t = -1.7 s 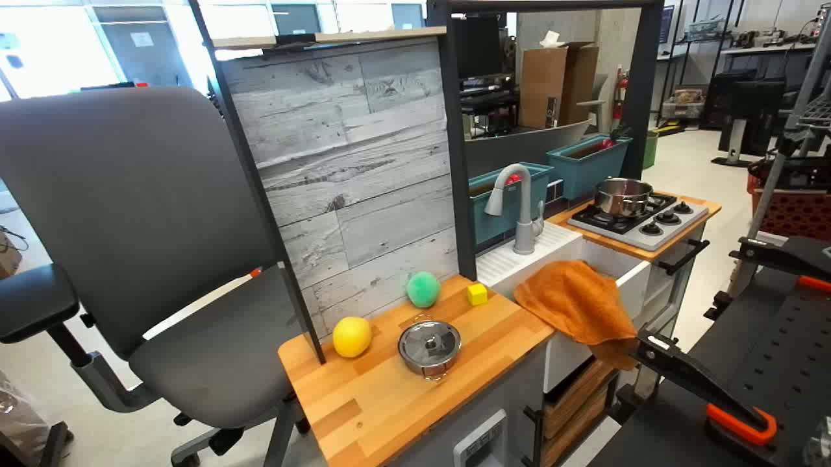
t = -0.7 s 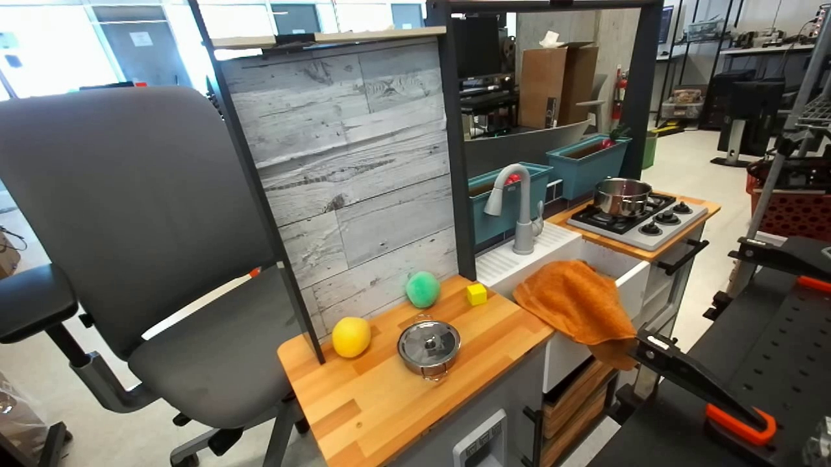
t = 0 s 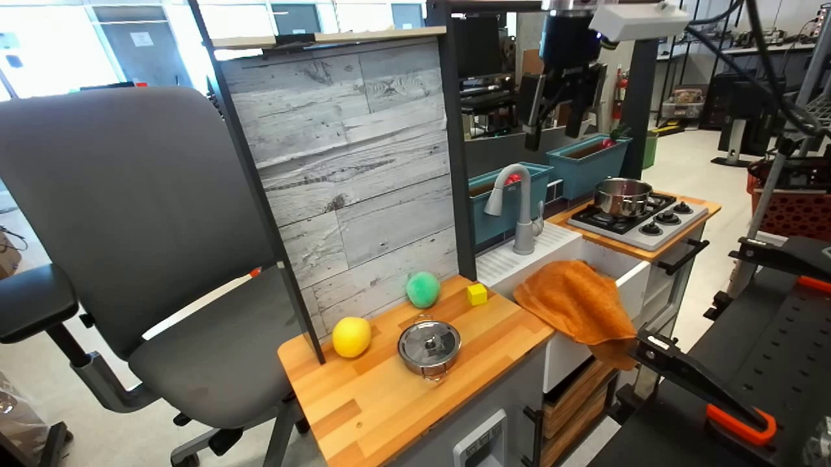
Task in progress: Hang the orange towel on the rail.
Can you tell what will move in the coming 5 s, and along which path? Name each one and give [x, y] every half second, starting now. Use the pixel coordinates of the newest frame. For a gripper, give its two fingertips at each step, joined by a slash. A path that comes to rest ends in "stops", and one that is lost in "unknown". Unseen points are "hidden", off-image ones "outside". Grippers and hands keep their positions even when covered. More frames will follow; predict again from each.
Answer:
orange towel: [580, 305] [580, 305] [580, 305] [580, 305] [580, 304] [579, 301] [575, 288] [563, 226] [552, 165] [541, 108] [551, 71]
gripper: [570, 137]/[533, 149] [544, 164]/[511, 177] [529, 191]/[498, 205] [551, 206]/[525, 218] [581, 257]/[559, 269] [564, 272]/[550, 280] [552, 270]/[550, 270] [532, 211]/[530, 212] [534, 138]/[533, 138] [538, 61]/[536, 61] [554, 30]/[552, 30]

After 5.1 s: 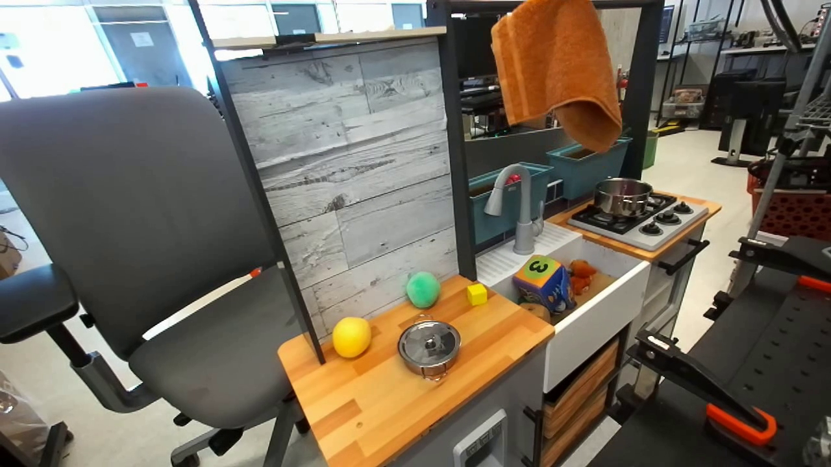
orange towel: [557, 64] [572, 16] [567, 12] [559, 14] [543, 26] [538, 33] [549, 29] stops
gripper: [554, 6]/[552, 5] outside outside outside outside [543, 3]/[541, 3] [546, 11]/[544, 10] outside outside outside outside

